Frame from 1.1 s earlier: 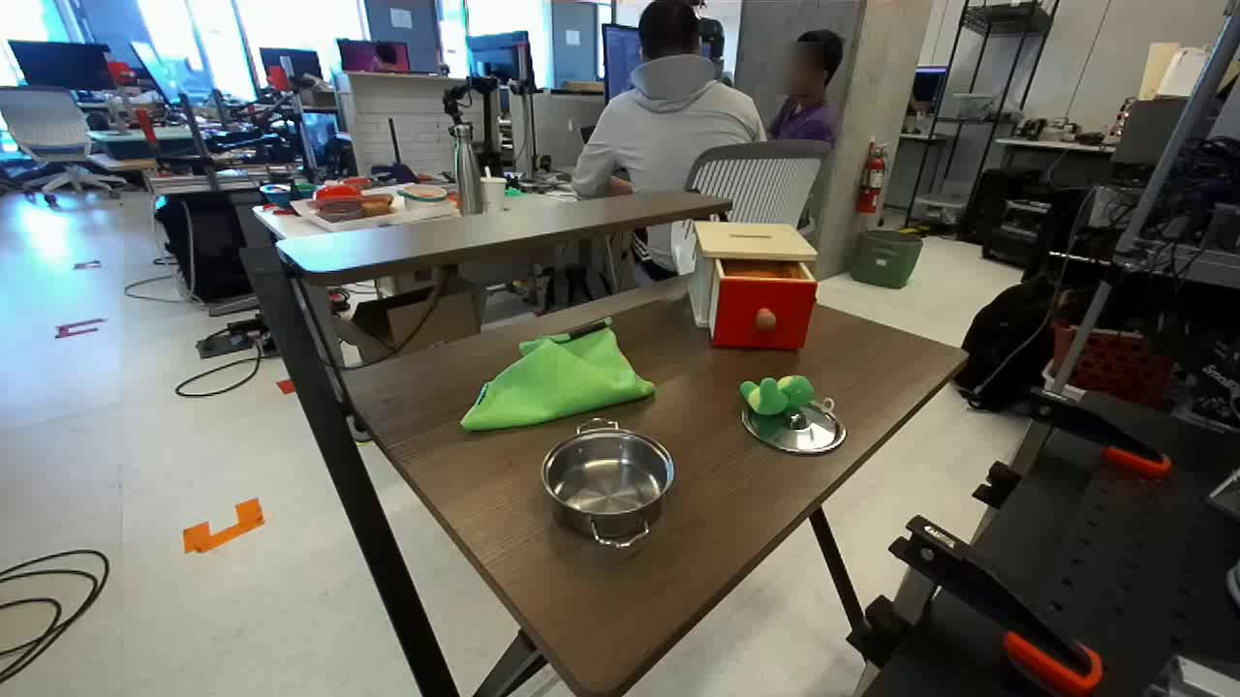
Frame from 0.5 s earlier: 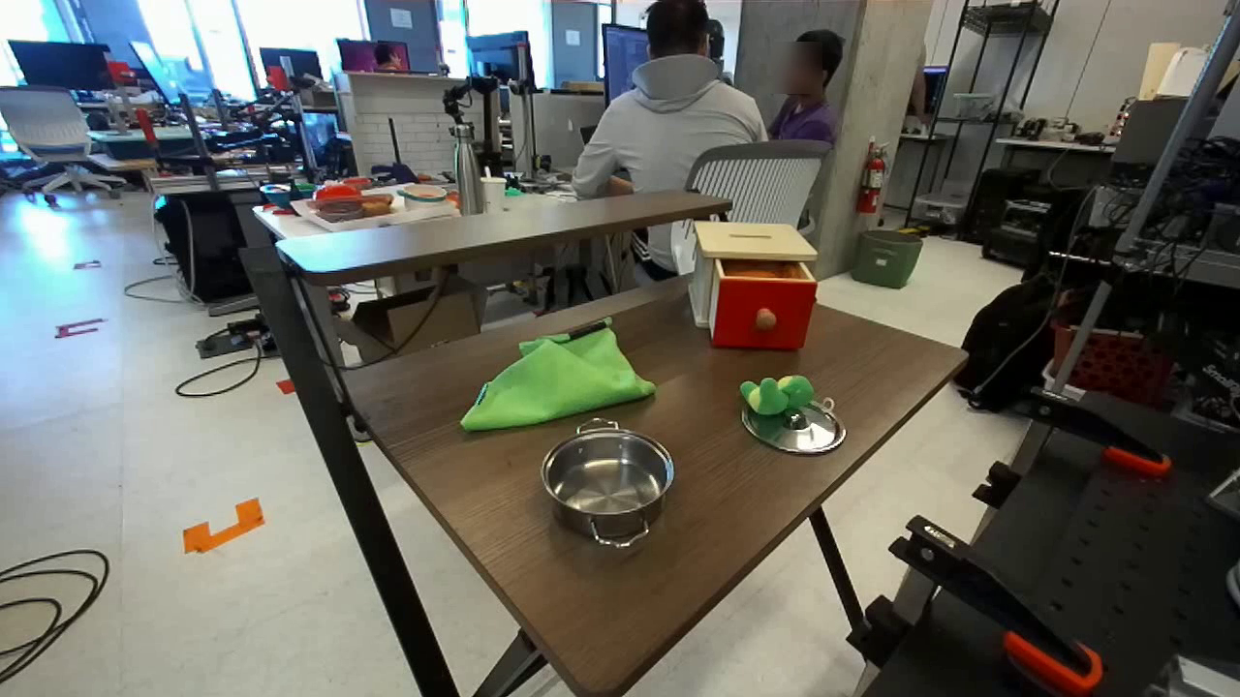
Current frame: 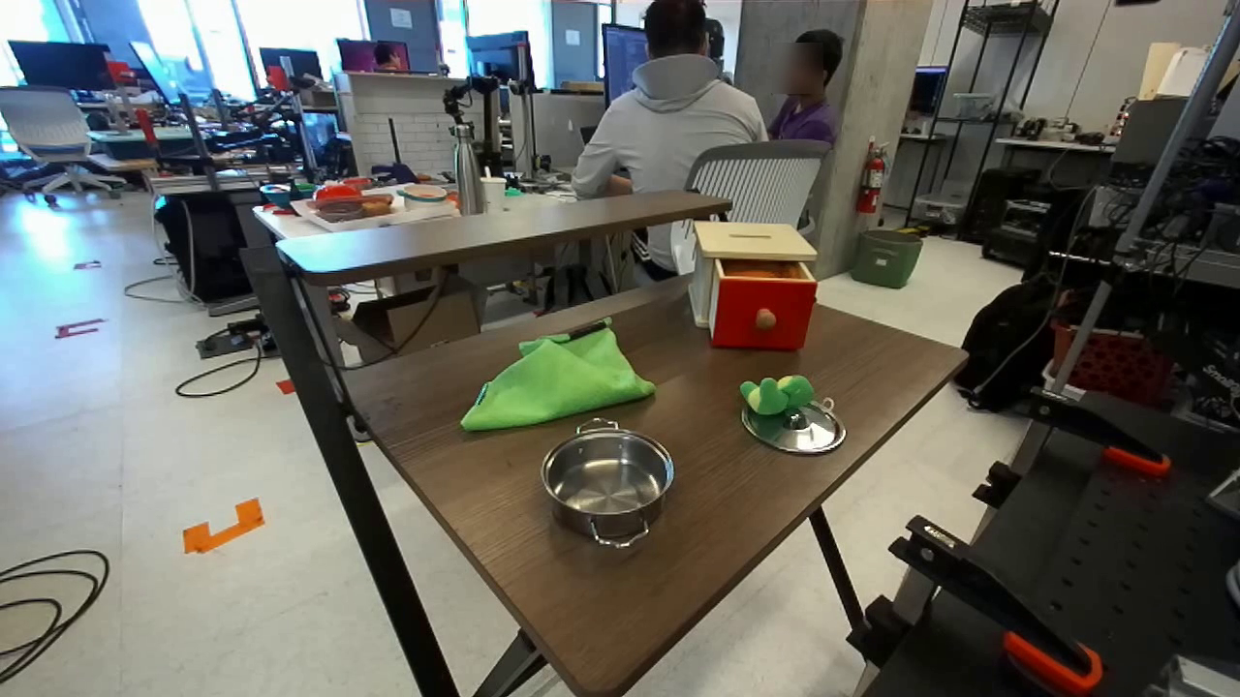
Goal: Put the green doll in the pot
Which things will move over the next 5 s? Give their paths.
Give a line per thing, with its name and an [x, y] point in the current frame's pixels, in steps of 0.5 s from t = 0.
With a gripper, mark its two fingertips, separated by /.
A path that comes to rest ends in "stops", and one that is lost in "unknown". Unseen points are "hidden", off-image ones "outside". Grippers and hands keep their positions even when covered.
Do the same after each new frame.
green plush doll: [777, 395] [777, 395] [777, 395] [777, 395] [777, 394] [779, 391] [775, 381] [786, 334] [755, 338] [721, 344] [687, 355]
gripper: [1139, 4]/outside [920, 176]/[922, 203] [831, 279]/[811, 315] [809, 333]/[783, 375] [794, 369]/[776, 400] [775, 378]/[773, 382] [770, 365]/[770, 366] [783, 318]/[783, 319] [784, 276]/[784, 277] [753, 312]/[753, 313] [697, 325]/[699, 327]

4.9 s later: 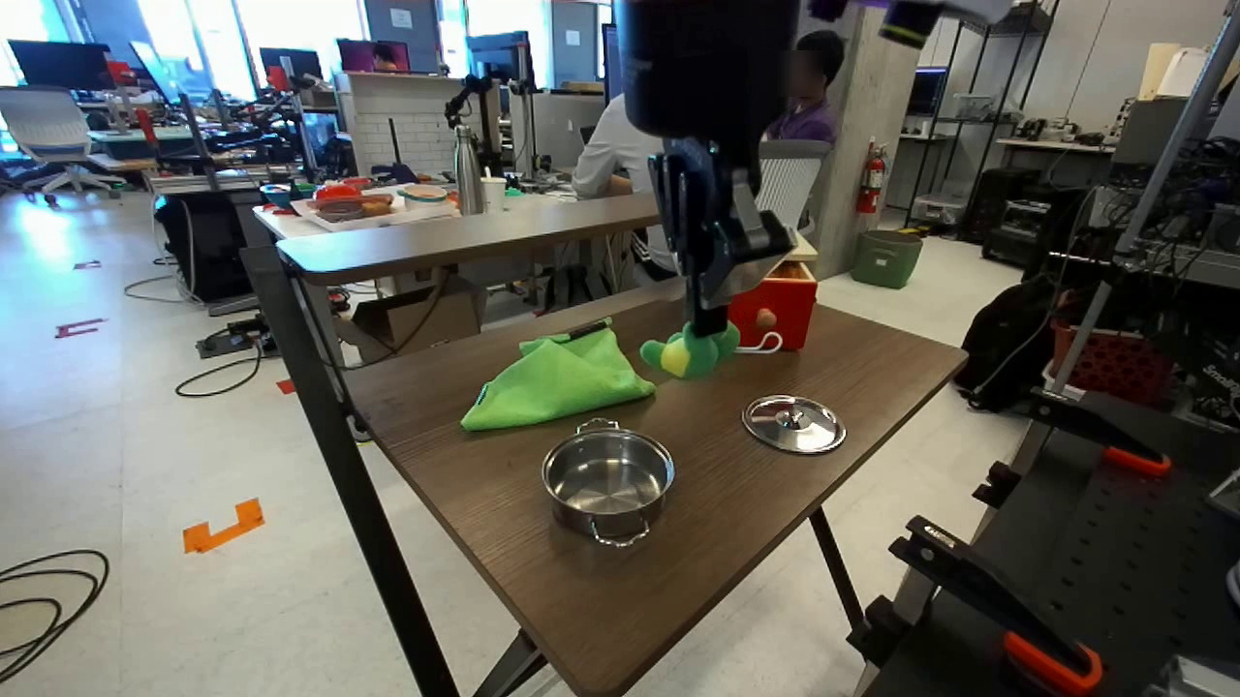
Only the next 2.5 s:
green plush doll: [692, 350] [658, 383] [632, 414] [623, 443] [612, 472] [608, 484]
gripper: [705, 324]/[706, 326] [663, 357]/[664, 358] [642, 389]/[643, 390] [634, 413]/[636, 414] [619, 416]/[633, 430] [599, 394]/[643, 441]

